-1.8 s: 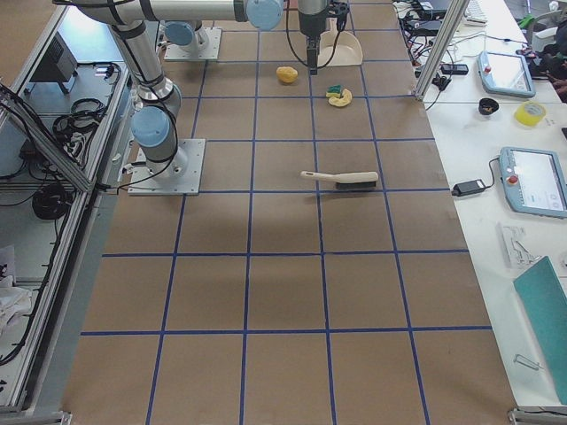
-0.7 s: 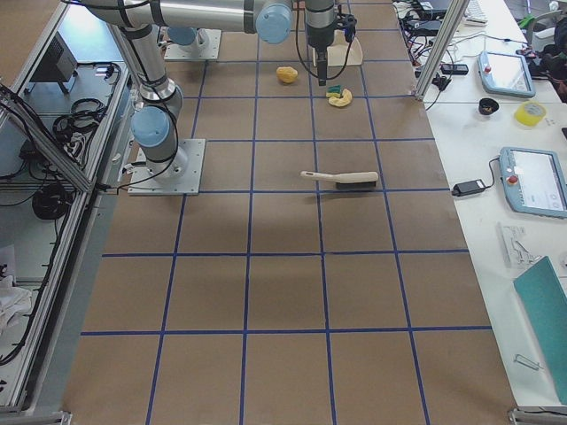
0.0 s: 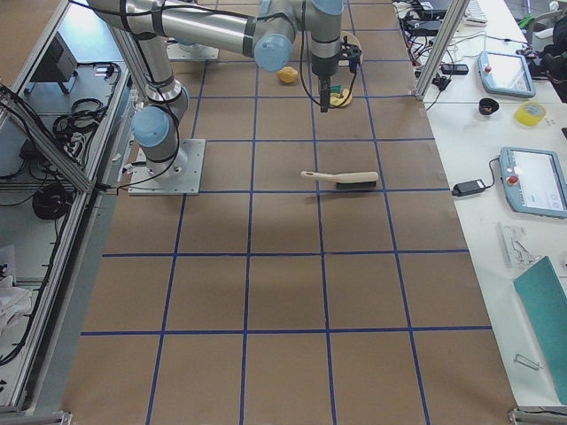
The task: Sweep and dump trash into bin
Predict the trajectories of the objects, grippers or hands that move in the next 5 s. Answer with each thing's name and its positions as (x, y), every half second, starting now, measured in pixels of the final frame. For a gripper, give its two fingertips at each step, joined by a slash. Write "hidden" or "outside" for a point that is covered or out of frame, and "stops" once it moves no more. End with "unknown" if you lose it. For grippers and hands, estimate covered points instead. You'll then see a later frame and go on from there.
beige hand brush with black bristles: (344, 180) (344, 180) (344, 180) (344, 180) (344, 180) (344, 180) (344, 180) (344, 180) (344, 180) (345, 166) (347, 148)
robot's left gripper: outside outside outside (319, 4)/(338, 4) (323, 7)/(341, 8) (325, 13)/(341, 14) (327, 17)/(342, 17) (327, 20)/(341, 21) (326, 24)/(337, 25) (329, 24)/(335, 24) (334, 24)/(341, 24)
robot's right gripper: (323, 90)/(324, 109) (325, 123)/(327, 143) (325, 146)/(327, 165) (319, 160)/(320, 179) (315, 168)/(316, 186) (314, 171)/(316, 187) (315, 169)/(316, 185) (315, 171)/(316, 184) (316, 175)/(316, 181) (318, 171)/(318, 177) (320, 149)/(321, 154)

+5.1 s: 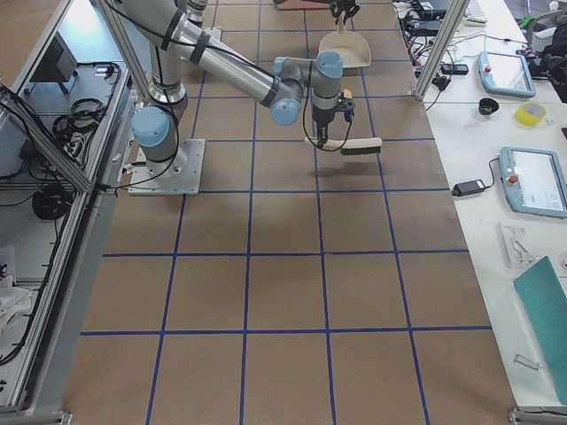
beige hand brush with black bristles: (347, 145) (340, 131) (332, 117) (325, 104) (323, 91) (321, 82) (319, 79) (310, 76) (295, 81) (280, 82) (271, 83)
beige dustpan: (345, 48) (344, 57) (343, 65) (341, 73) (340, 76) (338, 78) (340, 75) (346, 62) (346, 44) (329, 39) (311, 41)
green and yellow sponge: hidden hidden hidden (335, 89) (340, 81) (343, 75) (344, 72) (349, 61) (350, 42) (333, 37) (315, 39)
curved croissant piece: (341, 99) (341, 99) (341, 99) (342, 96) (345, 88) (347, 82) (348, 79) (353, 67) (353, 48) (336, 43) (318, 45)
robot's left gripper: (335, 24)/(341, 25) (335, 33)/(341, 34) (335, 42)/(341, 42) (333, 46)/(339, 46) (332, 48)/(338, 48) (331, 54)/(337, 54) (334, 53)/(341, 53) (338, 41)/(345, 42) (338, 21)/(344, 21) (321, 13)/(328, 14) (304, 18)/(311, 19)
robot's right gripper: (320, 145)/(320, 150) (315, 118)/(315, 123) (307, 104)/(307, 109) (299, 101)/(299, 105) (294, 85)/(293, 89) (297, 75)/(296, 79) (296, 72)/(295, 76) (285, 66)/(285, 70) (267, 73)/(266, 77) (251, 73)/(250, 77) (245, 76)/(244, 80)

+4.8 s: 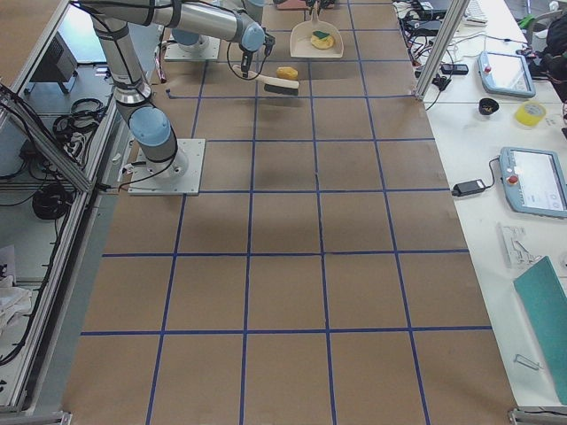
beige hand brush with black bristles: (271, 82) (270, 84) (271, 83) (273, 80) (274, 77) (274, 71) (274, 64) (274, 58) stops
beige dustpan: (316, 38) (303, 45) (296, 51) (294, 55) (292, 60) (293, 61) (295, 61) (297, 62) (298, 56) (298, 49) (298, 42)
green and yellow sponge: (321, 36) (307, 43) (300, 48) (298, 53) (295, 58) (298, 59) (301, 60) (304, 61) (305, 55) (306, 48) (307, 42)
curved croissant piece: (323, 42) (310, 49) (304, 54) (302, 59) (301, 64) (302, 66) (304, 67) (306, 68) (307, 62) (307, 55) (307, 49)
yellow-orange potato-like lump: (287, 74) (287, 74) (288, 73) (289, 71) (290, 69) (287, 67) (285, 64) (282, 61) (281, 55) (281, 48) (281, 42)
robot's left gripper: (310, 15)/(317, 15) (296, 22)/(302, 22) (281, 27)/(287, 27) (282, 32)/(288, 32) (283, 37)/(290, 37) (288, 43)/(294, 44) (294, 43)/(301, 43) (295, 40)/(302, 41) (295, 38)/(302, 39) (296, 36)/(303, 37) (297, 21)/(303, 23)
robot's right gripper: (246, 73)/(245, 77) (245, 77)/(243, 81) (244, 77)/(243, 81) (248, 74)/(247, 78) (252, 68)/(251, 72) (254, 60)/(253, 64) (251, 60)/(250, 64) (246, 55)/(245, 58) stops

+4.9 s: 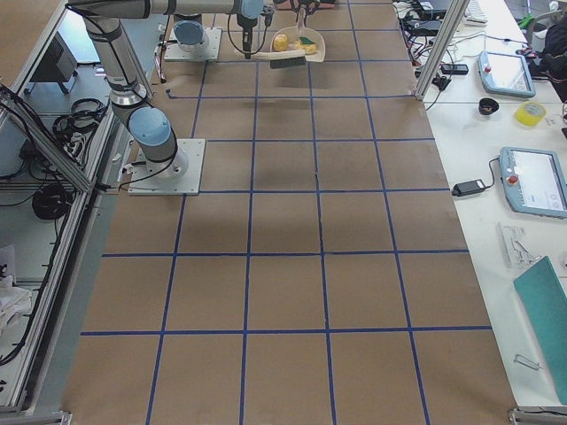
beige hand brush with black bristles: (276, 58) (291, 74) (306, 91) (320, 110) (332, 137) (339, 155) (341, 165) (344, 176) (346, 181) stops
robot's left gripper: (296, 24)/(303, 25) outside/(305, 1) outside outside outside outside outside outside outside outside outside
robot's right gripper: (248, 56)/(247, 60) (261, 65)/(261, 69) (283, 88)/(283, 92) (299, 116)/(299, 121) (307, 140)/(307, 145) (313, 165)/(314, 171) (314, 176)/(315, 182) (314, 176)/(314, 182) (321, 174)/(322, 185) (322, 172)/(323, 186) (325, 161)/(327, 180)

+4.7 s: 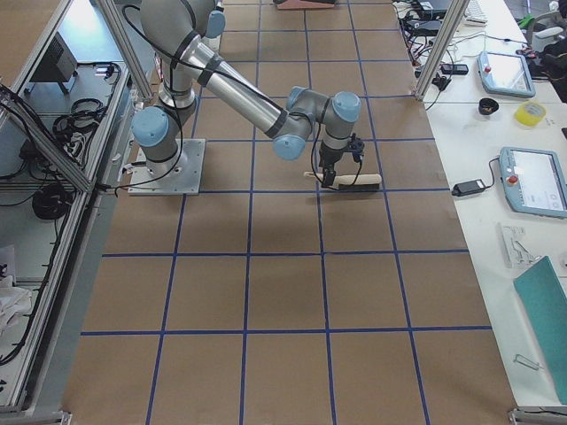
robot's right gripper: (322, 169)/(324, 187) (326, 152)/(329, 171) (321, 116)/(323, 135) (323, 76)/(327, 95) (324, 63)/(328, 81) (332, 53)/(333, 71) (327, 55)/(327, 73) (321, 61)/(321, 79) stops

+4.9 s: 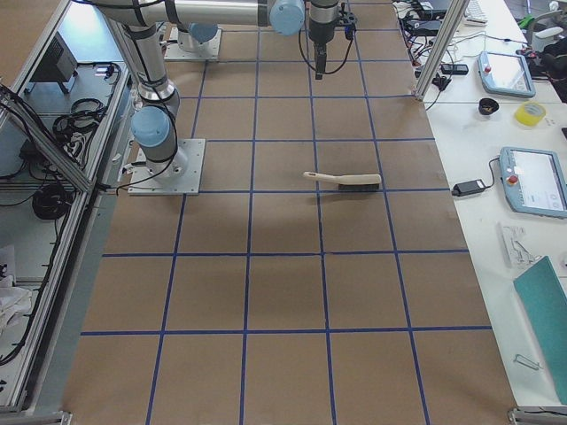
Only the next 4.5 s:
beige dustpan: hidden hidden hidden hidden hidden hidden (337, 4) (341, 11) (339, 23) (337, 34)
robot's left gripper: outside outside outside outside outside outside outside outside outside (334, 9)/(340, 10)

